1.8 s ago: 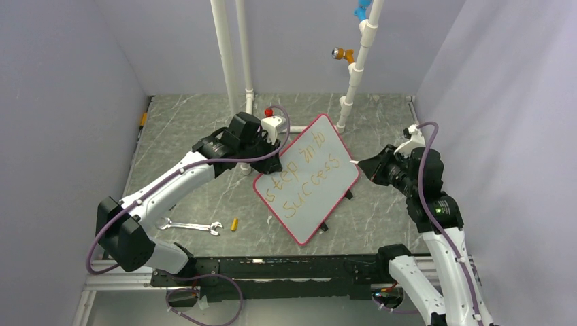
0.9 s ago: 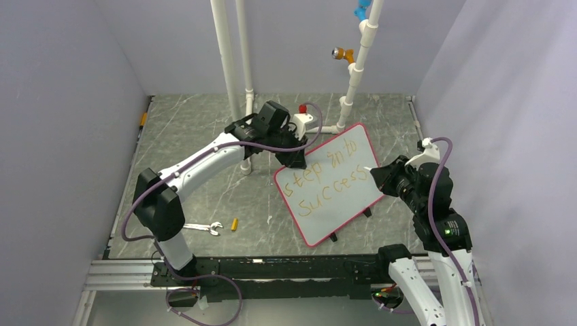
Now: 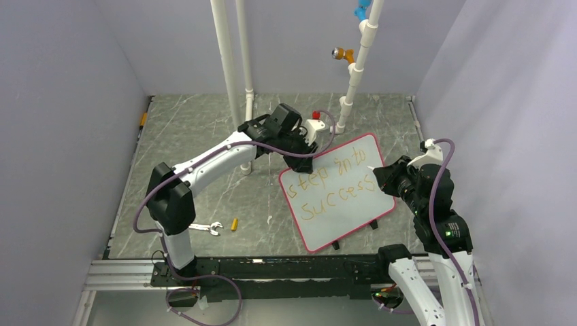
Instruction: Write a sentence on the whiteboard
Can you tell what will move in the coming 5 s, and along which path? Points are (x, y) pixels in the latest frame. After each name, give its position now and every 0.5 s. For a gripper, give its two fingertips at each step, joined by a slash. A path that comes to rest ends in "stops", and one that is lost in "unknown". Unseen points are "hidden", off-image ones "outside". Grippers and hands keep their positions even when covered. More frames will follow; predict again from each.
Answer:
white marker pen: (384, 173) (384, 173) (384, 173) (383, 173) (375, 171) (369, 169) (364, 167) (363, 166) (363, 166) (359, 166) (350, 166)
robot's left gripper: (309, 168)/(312, 173) (306, 171)/(311, 178) (304, 168)/(312, 182) (278, 145)/(294, 164) (223, 174)/(245, 188) (210, 215)/(232, 220) (220, 225)/(236, 227) (230, 229)/(242, 230) (234, 228)/(241, 229) (238, 226)/(238, 226) (244, 209)/(244, 209)
robot's right gripper: (377, 169)/(379, 170) (376, 170)/(379, 171) (376, 170)/(379, 170) (376, 170)/(378, 170) (368, 168)/(370, 168) (358, 164)/(360, 164) (357, 163)/(359, 163) (357, 163)/(359, 163) (357, 163)/(358, 163) (356, 163)/(358, 163) (350, 162)/(352, 162)

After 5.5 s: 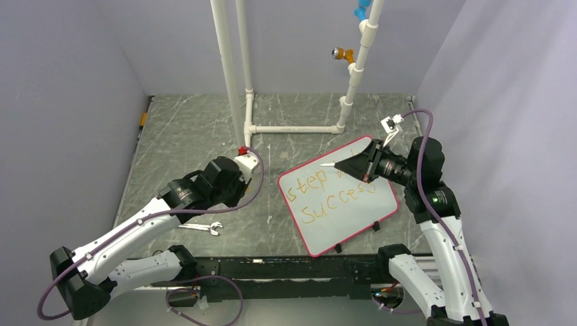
white marker pen: (341, 166) (320, 171) (298, 170) (294, 170) (292, 169) (293, 169) (293, 168) (292, 169) (290, 169) stops
orange marker cap: (247, 189) (262, 180) (273, 180) stops
robot's left gripper: (243, 193)/(243, 193) (260, 182)/(260, 182) (270, 183)/(270, 183) stops
robot's right gripper: (337, 163)/(338, 163) (316, 171)/(317, 170) (296, 170)/(297, 170) (290, 170)/(291, 169) (289, 169)/(291, 169) (290, 169)/(291, 169) (291, 169)/(292, 168) (290, 170)/(292, 169) (288, 171)/(289, 171) stops

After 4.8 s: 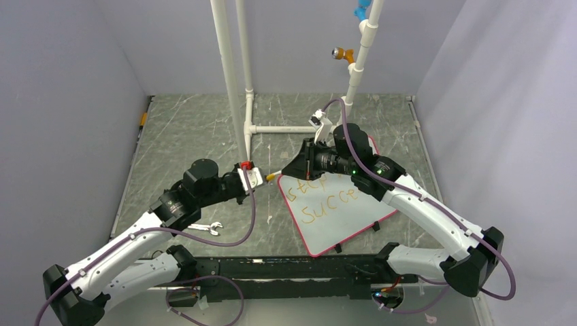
white marker pen: (287, 169) (286, 172) (281, 174) (275, 175) (268, 170) (264, 171) (260, 173) (257, 178) (254, 190) (251, 201) (248, 210)
orange marker cap: (270, 177) (270, 179) (267, 181) (264, 183) hidden hidden hidden (249, 188) (248, 202) (247, 214) (242, 223)
robot's left gripper: (267, 180)/(267, 180) (267, 181)/(267, 181) (264, 187)/(264, 187) (256, 186)/(256, 186) (249, 181)/(249, 181) (245, 186)/(245, 186) (239, 189)/(239, 189) (228, 185)/(236, 197) (215, 181)/(232, 201) (215, 184)/(232, 203) (216, 186)/(233, 205)
robot's right gripper: (284, 170)/(285, 170) (282, 172)/(284, 171) (272, 180)/(274, 179) (263, 179)/(265, 178) (254, 174)/(256, 174) (250, 180)/(252, 179) (247, 180)/(249, 179) (255, 181)/(257, 181) (250, 198)/(252, 197) (248, 204)/(253, 202) (241, 203)/(258, 197)

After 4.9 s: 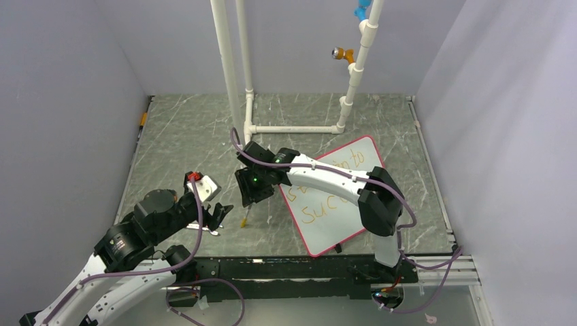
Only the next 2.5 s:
robot's left gripper: (216, 186)/(233, 205) (214, 186)/(232, 204) (206, 181)/(230, 200) (204, 176)/(230, 190) (217, 173)/(242, 187) (221, 175)/(245, 190)
robot's right gripper: (244, 205)/(255, 201) (231, 185)/(257, 174) (262, 163)/(291, 152) (313, 159)/(343, 153) (352, 174)/(381, 174) (364, 183)/(391, 186)

